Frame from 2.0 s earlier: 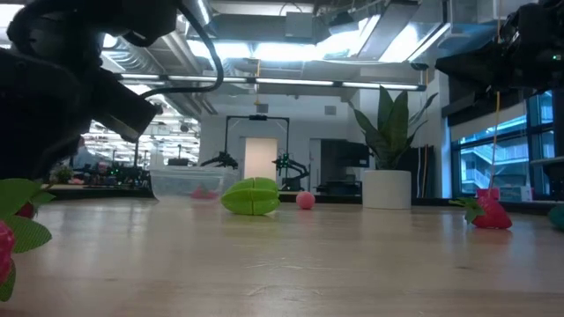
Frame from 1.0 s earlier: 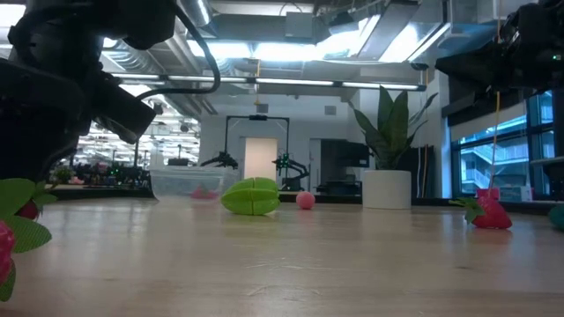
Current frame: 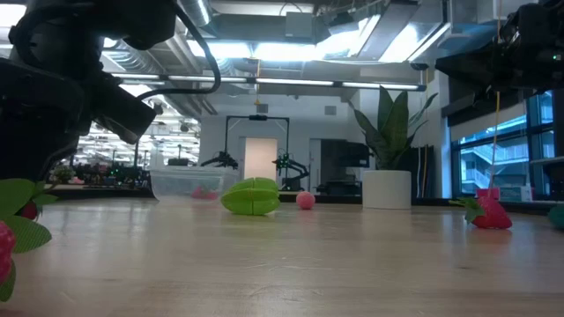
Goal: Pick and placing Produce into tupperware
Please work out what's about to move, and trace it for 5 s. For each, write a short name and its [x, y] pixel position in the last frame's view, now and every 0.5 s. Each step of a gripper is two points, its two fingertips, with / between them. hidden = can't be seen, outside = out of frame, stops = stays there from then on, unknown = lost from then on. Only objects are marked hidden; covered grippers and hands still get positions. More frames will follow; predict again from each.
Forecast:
red toy strawberry: [24, 208] [62, 186] [181, 105] hidden hidden hidden [176, 169] [171, 184] [168, 193] stops
robot's left gripper: [8, 220]/outside [66, 193]/[63, 190] [189, 112]/[192, 113] [231, 59]/[237, 61] [208, 80]/[215, 82] [198, 138]/[206, 140] [173, 174]/[181, 177] [175, 175]/[184, 178] [213, 126]/[221, 125] [225, 3]/outside outside

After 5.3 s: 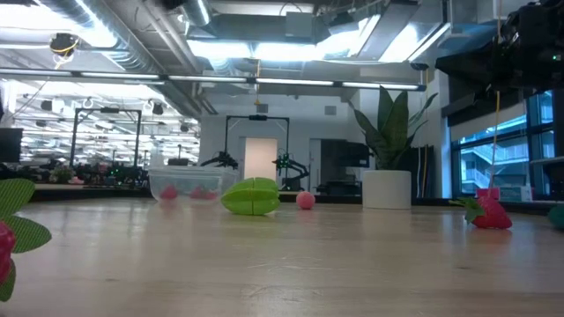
robot's left gripper: [157, 1]/outside [85, 93]/[39, 77] [25, 96]/outside outside outside outside outside outside outside outside [16, 173]/[19, 170]

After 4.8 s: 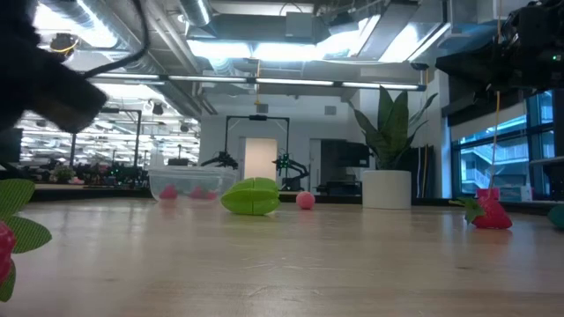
robot's left gripper: outside [163, 73]/[165, 69] [226, 11]/[228, 7] [207, 55]/[210, 54] [211, 126]/[214, 126] [208, 166]/[211, 166] [206, 166]/[213, 166] [232, 96]/[239, 94] [244, 10]/outside outside outside

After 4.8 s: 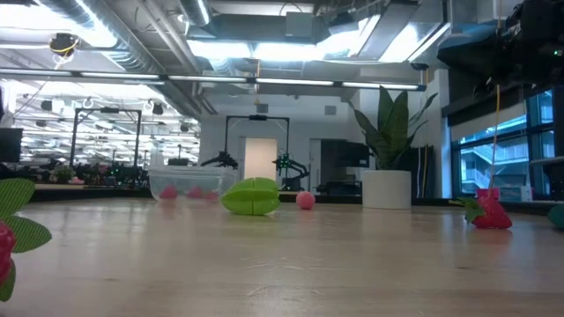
robot's left gripper: outside [164, 24]/outside [154, 61]/outside [164, 53]/outside [76, 110]/outside [90, 181]/outside [83, 225]/outside [45, 257]/outside [30, 295]/outside outside outside
robot's right gripper: [438, 54]/[438, 56] [438, 56]/[437, 57] [437, 63]/[436, 64] [436, 67]/[436, 69] [435, 74]/[435, 76] stops

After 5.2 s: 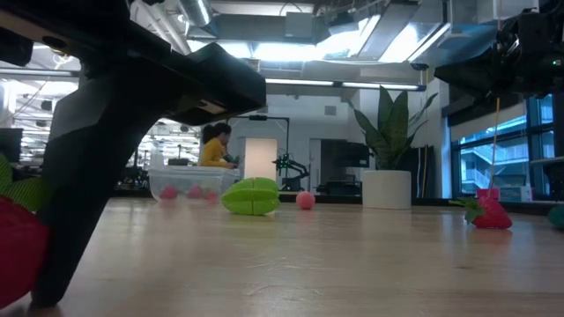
red toy strawberry: [12, 240] [14, 242] [47, 178] hidden hidden hidden hidden [196, 156] [198, 166] [199, 191] [199, 191]
robot's left gripper: outside [10, 302]/outside [56, 243]/outside [231, 28]/[226, 16] outside [222, 4]/[230, 5] [201, 76]/[208, 78] [195, 149]/[201, 152] [195, 173]/[200, 176] [196, 172]/[201, 176] [218, 99]/[225, 99]
robot's right gripper: [435, 73]/[435, 74] [435, 73]/[435, 74] [435, 73]/[435, 74] [436, 66]/[436, 68] [438, 56]/[437, 57] [439, 50]/[439, 52] stops

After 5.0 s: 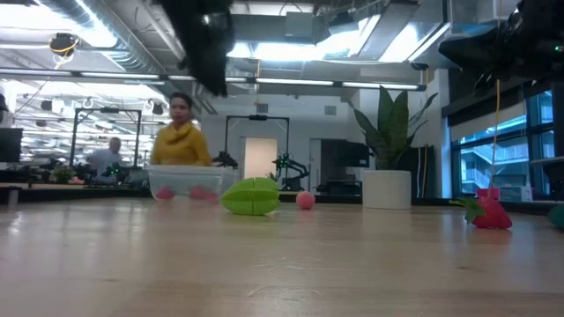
robot's left gripper: [218, 99]/[225, 99] outside [302, 16]/outside [280, 103]/[272, 83] [263, 129]/[254, 125] [257, 163]/[248, 166] [254, 187]/[244, 192] [256, 195]/[249, 202] stops

